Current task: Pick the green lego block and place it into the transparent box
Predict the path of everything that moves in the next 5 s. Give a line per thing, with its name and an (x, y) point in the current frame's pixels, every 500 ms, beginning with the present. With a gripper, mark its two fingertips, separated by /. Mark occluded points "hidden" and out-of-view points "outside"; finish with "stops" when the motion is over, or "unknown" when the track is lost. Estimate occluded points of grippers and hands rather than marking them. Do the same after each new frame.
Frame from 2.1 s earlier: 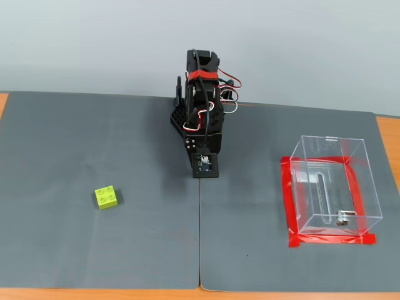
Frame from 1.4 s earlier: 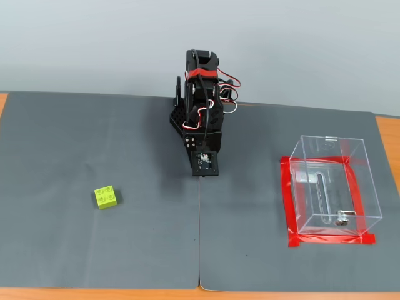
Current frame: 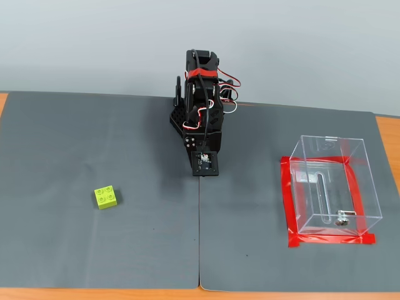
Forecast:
gripper: (200, 176)/(200, 176) (200, 176)/(200, 176) (200, 175)/(200, 175) (186, 177)/(186, 177) (143, 170)/(142, 170) (115, 164)/(114, 163) (104, 177)/(100, 173) (111, 196)/(103, 188) (117, 200)/(103, 186) (110, 207)/(97, 192) (112, 209)/(99, 195)

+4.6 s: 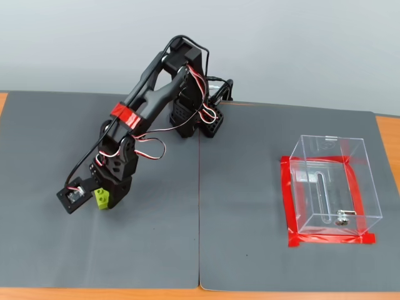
green lego block: (106, 197) (105, 199) (105, 197) (105, 183) (104, 170) (179, 188) (293, 197) (351, 177) (363, 164) (344, 177) (311, 185)
gripper: (109, 208)/(96, 193) (112, 209)/(100, 196) (112, 210)/(104, 201) (106, 200)/(98, 192) (111, 181)/(100, 173) (177, 200)/(161, 197) (305, 204)/(293, 210) (359, 173)/(353, 182) (365, 162)/(362, 171) (364, 163)/(361, 173) (360, 165)/(355, 181)

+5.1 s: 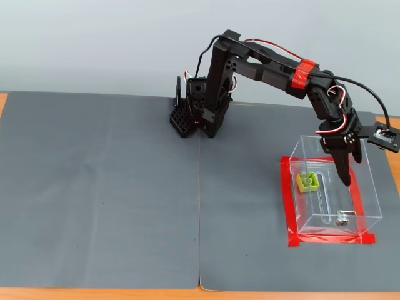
gripper: (360, 165)/(355, 181) (355, 173)/(354, 175) (343, 187)/(342, 189) (290, 200)/(287, 201) (215, 179)/(211, 179) (210, 153)/(207, 153) (217, 148)/(214, 147) (202, 175)/(199, 174) (197, 185)/(194, 185) stops

